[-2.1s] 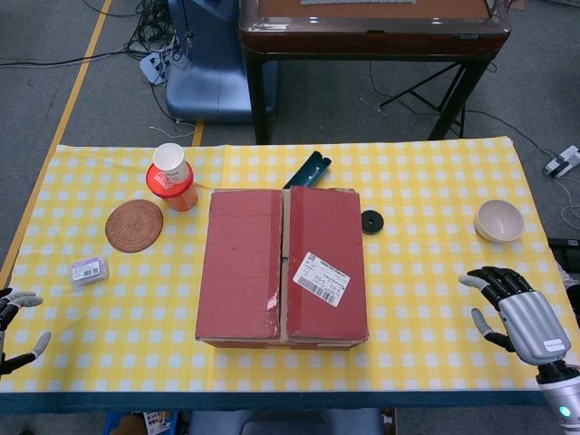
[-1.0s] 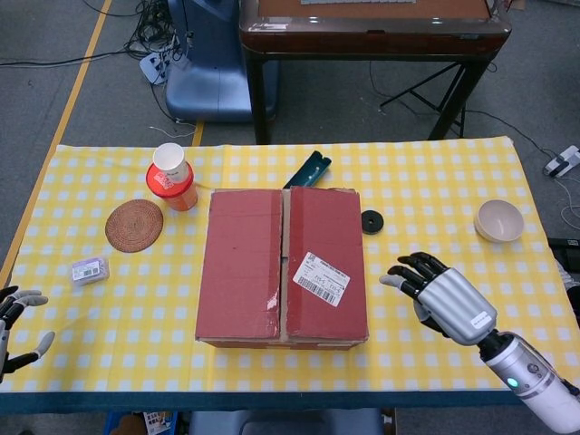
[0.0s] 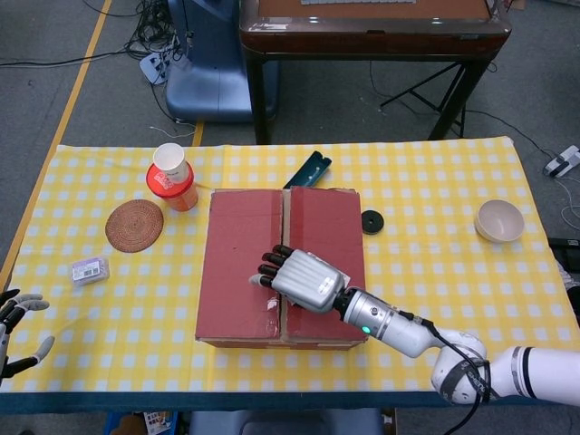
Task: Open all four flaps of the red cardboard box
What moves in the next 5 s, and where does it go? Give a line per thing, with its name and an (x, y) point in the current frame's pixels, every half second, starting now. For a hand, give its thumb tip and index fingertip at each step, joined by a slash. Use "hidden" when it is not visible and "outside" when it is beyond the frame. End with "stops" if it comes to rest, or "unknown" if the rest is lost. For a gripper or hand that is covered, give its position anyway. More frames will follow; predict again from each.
red cardboard box: (283, 269) (283, 269) (283, 268) (285, 267) (288, 267) (308, 265) (297, 269) (303, 270) stops
left robot hand: (53, 337)/(48, 304) (51, 338)/(46, 306) (51, 336)/(47, 304) (50, 333)/(45, 302) (49, 331)/(45, 300) (52, 331)/(49, 298) (70, 322)/(69, 287) (152, 316)/(169, 277) (227, 342)/(254, 301) (265, 339)/(287, 299) (274, 332)/(291, 291)
right robot hand: (283, 292)/(250, 280) (287, 291)/(259, 283) (298, 287)/(272, 279) (325, 276)/(296, 263) (372, 262)/(336, 241) (420, 255)/(384, 234) (454, 260)/(421, 240) (442, 263)/(414, 247) (440, 258)/(413, 242) (444, 254)/(417, 238) (448, 253)/(420, 237)

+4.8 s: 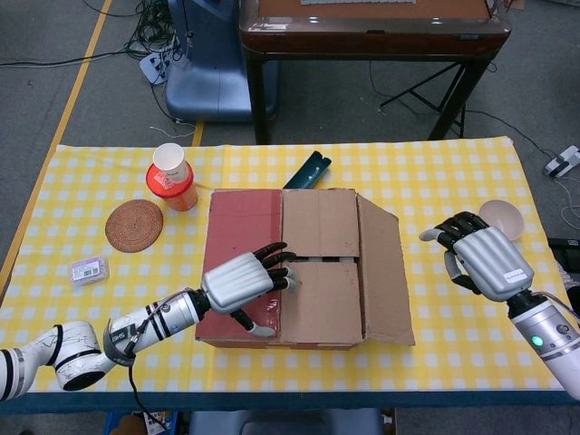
red cardboard box: (304, 270) (304, 270) (301, 270) (296, 269) (296, 270) (284, 266) (268, 267) (275, 270) (281, 270) stops
left robot hand: (274, 333)/(293, 290) (274, 332)/(289, 292) (267, 324)/(277, 283) (246, 313)/(252, 269) (222, 301)/(223, 255) (191, 288)/(186, 242) (168, 280)/(160, 236) (165, 283)/(157, 240) (164, 290)/(159, 245) (138, 289)/(131, 243) (121, 295)/(115, 250)
right robot hand: (448, 253)/(420, 237) (448, 253)/(419, 237) (446, 251)/(417, 236) (443, 248)/(413, 233) (441, 246)/(411, 231) (442, 246)/(411, 230) (443, 246)/(412, 230) (445, 248)/(414, 232) (423, 261)/(401, 237) (379, 270)/(350, 224) (344, 269)/(311, 220)

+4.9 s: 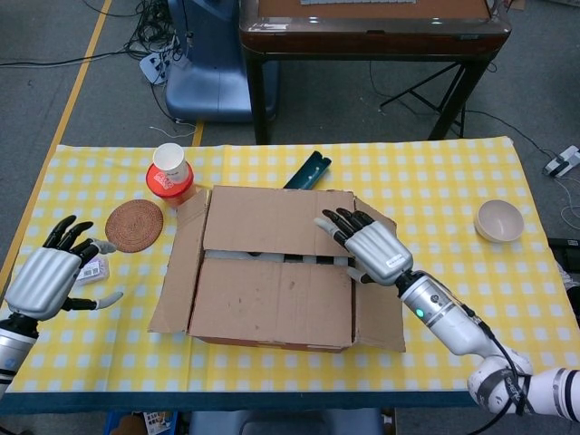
red cardboard box: (281, 270) (281, 270) (281, 270) (281, 270) (281, 247) (281, 258) (281, 267) stops
left robot hand: (121, 294)/(115, 249) (121, 301)/(114, 256) (116, 304)/(110, 259) (115, 308)/(109, 263) (114, 311)/(109, 266) (117, 312)/(112, 269) (120, 314)/(115, 272) (122, 314)/(118, 276) stops
right robot hand: (349, 270)/(315, 221) (325, 263)/(293, 216) (325, 248)/(291, 191) (344, 196)/(328, 136) (352, 160)/(345, 99) (354, 194)/(343, 143) (354, 231)/(341, 190) (349, 276)/(339, 245) (344, 279)/(333, 258) (349, 249)/(334, 256) (344, 255)/(331, 262)

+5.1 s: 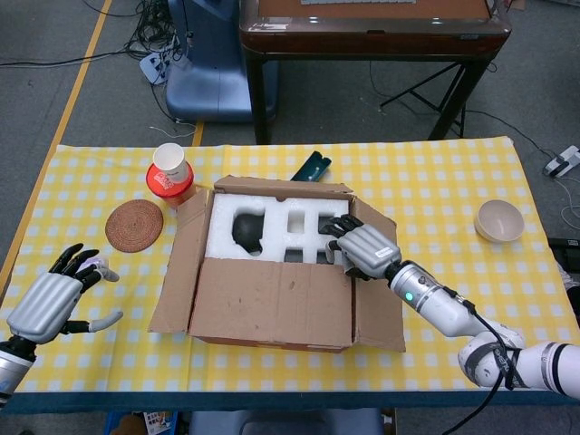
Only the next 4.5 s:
red cardboard box: (281, 267) (281, 267) (281, 267) (281, 267) (281, 267) (280, 271) (278, 278) (277, 298) (277, 294) (277, 293)
left robot hand: (121, 313)/(118, 279) (122, 314)/(119, 279) (130, 314)/(126, 279) (130, 314)/(125, 280) (128, 314)/(123, 280) (127, 314)/(122, 279) (126, 313)/(121, 277) (125, 313)/(121, 277) (119, 307)/(110, 272) (86, 307)/(81, 261)
right robot hand: (343, 256)/(330, 263) (347, 259)/(333, 266) (358, 260)/(337, 266) (359, 282)/(331, 290) (355, 305)/(323, 318) (348, 328)/(317, 347) (347, 346)/(317, 368) (357, 326)/(326, 343) (392, 276)/(353, 259) (447, 280)/(426, 243)

